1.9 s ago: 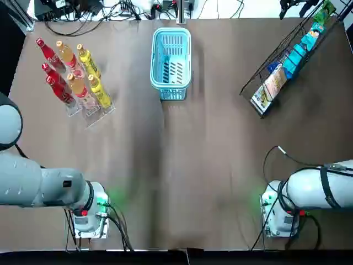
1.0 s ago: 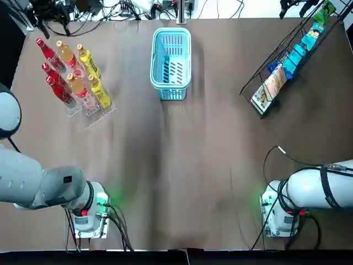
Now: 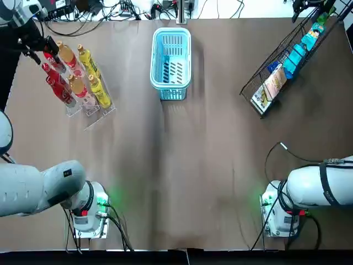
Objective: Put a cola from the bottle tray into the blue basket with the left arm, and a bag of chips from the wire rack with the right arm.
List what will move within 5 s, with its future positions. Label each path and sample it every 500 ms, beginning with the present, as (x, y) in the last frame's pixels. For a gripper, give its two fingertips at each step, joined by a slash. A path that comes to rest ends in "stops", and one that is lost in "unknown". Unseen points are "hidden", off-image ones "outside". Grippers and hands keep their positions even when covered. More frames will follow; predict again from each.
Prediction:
red cola bottle: (57, 79) (57, 79) (57, 79) (57, 79) (57, 79) (57, 79) (53, 75) (44, 63) (52, 51) (82, 49) (109, 48)
teal bag of chips: (312, 36) (312, 36) (312, 36) (312, 37) (312, 37) (311, 38) (311, 39) (311, 36) (317, 25) (307, 20) (279, 23)
left gripper: (39, 63)/(58, 62) (42, 72)/(57, 70) (43, 73)/(54, 71) (44, 73)/(52, 72) (45, 73)/(52, 72) (44, 73)/(52, 72) (40, 69)/(48, 67) (30, 55)/(38, 53) (37, 40)/(46, 38) (70, 37)/(78, 35) (98, 34)/(106, 31)
right gripper: (293, 22)/(315, 21) (301, 28)/(321, 26) (303, 35)/(321, 31) (305, 39)/(320, 35) (306, 40)/(319, 36) (307, 40)/(317, 38) (309, 39)/(316, 37) (311, 35)/(317, 33) (318, 24)/(323, 22) (308, 18)/(313, 17) (278, 20)/(283, 20)

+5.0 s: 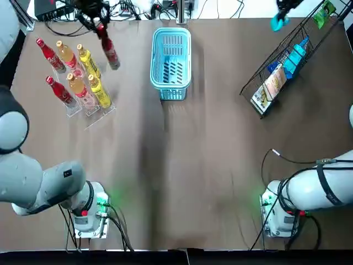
red cola bottle: (109, 48) (137, 45) (151, 51) (160, 60) (162, 68) (163, 73) (163, 77) (163, 79) stops
teal bag of chips: (279, 23) (235, 30) (213, 31) (200, 34) (193, 38) (189, 43) (186, 46) (183, 46) (179, 53) (176, 64) (174, 67)
left gripper: (98, 34)/(106, 31) (129, 33)/(137, 31) (144, 40)/(152, 39) (154, 50)/(162, 49) (157, 58)/(165, 58) (158, 65)/(166, 64) (153, 60)/(164, 56) (146, 51)/(160, 42) (129, 37)/(146, 29) (107, 22)/(127, 17) (83, 15)/(105, 12)
right gripper: (278, 20)/(283, 20) (233, 26)/(238, 26) (211, 30)/(216, 30) (197, 34)/(202, 35) (190, 39)/(195, 40) (187, 45)/(191, 46) (183, 46)/(188, 47) (180, 46)/(185, 47) (180, 44)/(185, 47) (181, 41)/(186, 47) (199, 29)/(205, 35)

